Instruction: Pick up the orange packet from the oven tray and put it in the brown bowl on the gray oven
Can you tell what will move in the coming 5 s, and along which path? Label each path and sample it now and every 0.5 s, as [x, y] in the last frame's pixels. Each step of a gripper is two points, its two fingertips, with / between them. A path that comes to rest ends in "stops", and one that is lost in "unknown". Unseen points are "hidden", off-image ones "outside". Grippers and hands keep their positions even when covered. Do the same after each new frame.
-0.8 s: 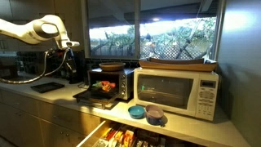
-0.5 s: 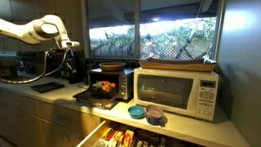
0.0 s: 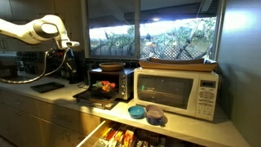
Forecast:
gripper: [76, 76]/[72, 75] [76, 76]/[72, 75] [78, 75]/[76, 75] [94, 73]/[89, 76] [98, 72]/[91, 76] [109, 75]/[101, 76] [111, 82]/[102, 80] [114, 79]/[105, 78] [119, 81]/[111, 78] [115, 82]/[107, 78] [114, 84]/[106, 81]

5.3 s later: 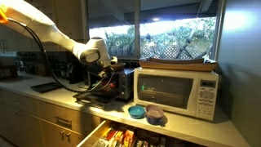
orange packet: [106, 86] [106, 86] [106, 86] [106, 86] [106, 86] [106, 86] [104, 78] [103, 62] [104, 55] [106, 58] [107, 61]
gripper: [114, 85]/[106, 81] [115, 85]/[108, 82] [116, 85]/[109, 82] [115, 86]/[108, 82] [114, 86]/[109, 83] [112, 88]/[110, 86] [110, 79]/[108, 78] [109, 59]/[108, 59] [110, 52]/[109, 52] [113, 56]/[111, 56] [114, 59]/[112, 59]

